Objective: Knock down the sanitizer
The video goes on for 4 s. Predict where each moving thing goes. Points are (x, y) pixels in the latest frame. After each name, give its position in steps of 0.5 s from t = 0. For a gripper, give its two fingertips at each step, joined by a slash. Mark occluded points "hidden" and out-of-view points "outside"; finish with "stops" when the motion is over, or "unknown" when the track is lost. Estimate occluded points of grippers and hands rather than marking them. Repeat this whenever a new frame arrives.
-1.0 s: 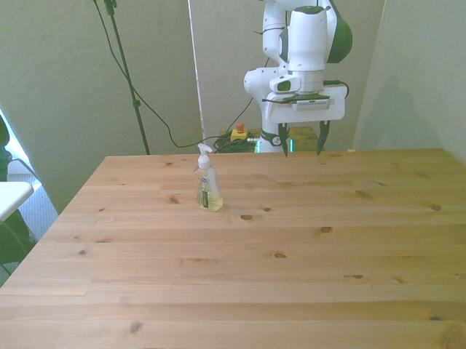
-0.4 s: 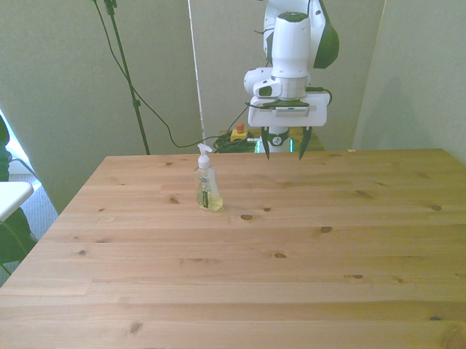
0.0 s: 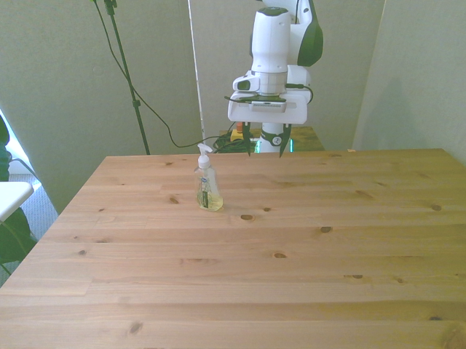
clear sanitizer pump bottle: (208, 183) (208, 183) (208, 183) (194, 197) (181, 211) (170, 222) stops
robot gripper: (250, 156)/(280, 157) (233, 154)/(250, 156) (220, 161)/(225, 161) (208, 173)/(212, 173) (196, 185)/(199, 185) (187, 193)/(191, 194) (190, 187)/(201, 189) (194, 181)/(210, 185) (197, 177)/(218, 181)

